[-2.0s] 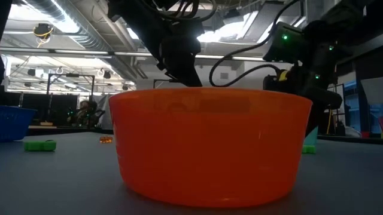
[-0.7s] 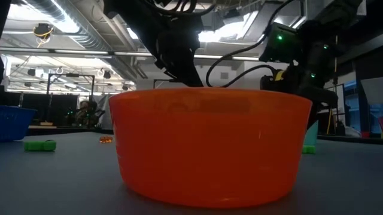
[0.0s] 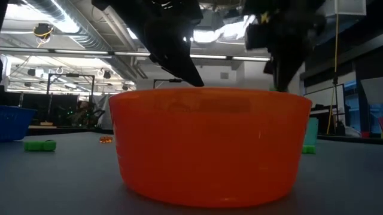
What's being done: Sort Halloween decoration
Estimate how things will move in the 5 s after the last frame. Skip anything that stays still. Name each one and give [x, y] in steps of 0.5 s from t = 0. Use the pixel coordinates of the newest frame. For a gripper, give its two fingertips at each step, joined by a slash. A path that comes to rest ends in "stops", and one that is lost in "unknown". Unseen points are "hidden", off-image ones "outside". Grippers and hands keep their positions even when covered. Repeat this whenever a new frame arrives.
green toy block: [278, 93] [318, 52] hidden hidden hidden hidden hidden hidden hidden hidden hidden
robot's left gripper: [199, 85]/[202, 85] [195, 85]/[197, 86] [195, 84]/[196, 85] [193, 88]/[191, 84] [168, 105]/[162, 103] [157, 124]/[149, 124] [147, 144]/[139, 146] [145, 149]/[138, 151] [146, 149]/[141, 150] stops
robot's right gripper: [282, 92]/[280, 94] [327, 52]/[321, 58] outside outside outside outside outside stops

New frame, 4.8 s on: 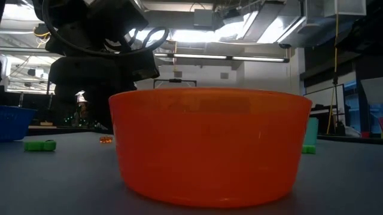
robot's left gripper: [145, 149]/[143, 149] [145, 148]/[144, 149] [162, 123]/[160, 121] [95, 71]/[89, 67] outside outside outside outside outside outside outside
robot's right gripper: outside outside outside outside outside outside outside outside/[367, 70] [268, 82]/[267, 87] [268, 109]/[268, 111] [265, 125]/[266, 126]

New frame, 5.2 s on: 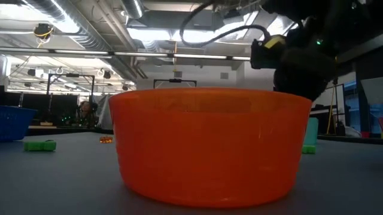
small whitish decoration: hidden hidden hidden hidden hidden [217, 70] [246, 46] hidden hidden hidden hidden
robot's left gripper: outside outside outside outside outside outside outside outside outside outside [163, 63]/[170, 55]
robot's right gripper: [271, 132]/[271, 133] [267, 157]/[267, 154] [270, 160]/[270, 158] [269, 158]/[269, 158] [244, 132]/[244, 132] [219, 69]/[219, 72] [255, 43]/[253, 48] [249, 69]/[247, 73] [256, 57]/[240, 84] [293, 10]/[265, 50] [287, 3]/[272, 22]

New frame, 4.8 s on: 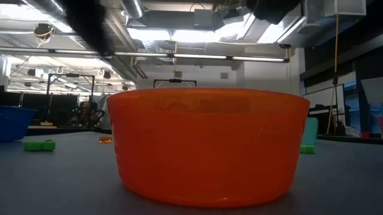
robot's left gripper: [105, 62]/[104, 53] [182, 79]/[193, 73] [203, 118]/[215, 114] [207, 132]/[219, 127] [207, 137]/[219, 134] [204, 138]/[216, 135] [204, 138]/[216, 135] [201, 145]/[213, 142] [202, 144]/[214, 142] [208, 141]/[219, 139] [211, 140]/[216, 141]
robot's right gripper: outside/[262, 15] [291, 38]/[280, 46] [288, 37]/[277, 45] stops

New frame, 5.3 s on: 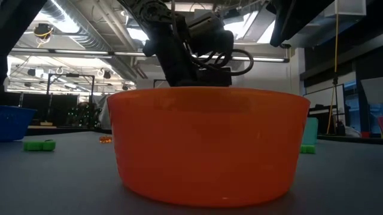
robot's left gripper: [213, 140]/[215, 142] [214, 139]/[217, 141] [213, 149]/[216, 150] [212, 149]/[215, 150] [212, 150]/[215, 151] [212, 150]/[214, 151] [212, 149]/[214, 150] [213, 137]/[215, 137] [215, 135]/[217, 135] [214, 134]/[218, 134] [212, 145]/[216, 146]

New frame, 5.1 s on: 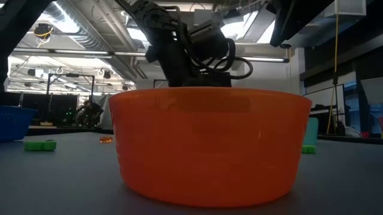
robot's left gripper: [212, 145]/[216, 146] [211, 147]/[212, 147] [211, 146]/[212, 147] [214, 135]/[215, 135] [211, 132]/[212, 131] [191, 102]/[191, 101] [190, 102]/[190, 101] [187, 104]/[187, 103] stops
robot's right gripper: [285, 38]/[275, 45] [285, 38]/[275, 45] [285, 38]/[275, 45] [285, 38]/[275, 45] [285, 38]/[275, 45] [285, 38]/[275, 45] [294, 37]/[282, 46] outside outside outside outside

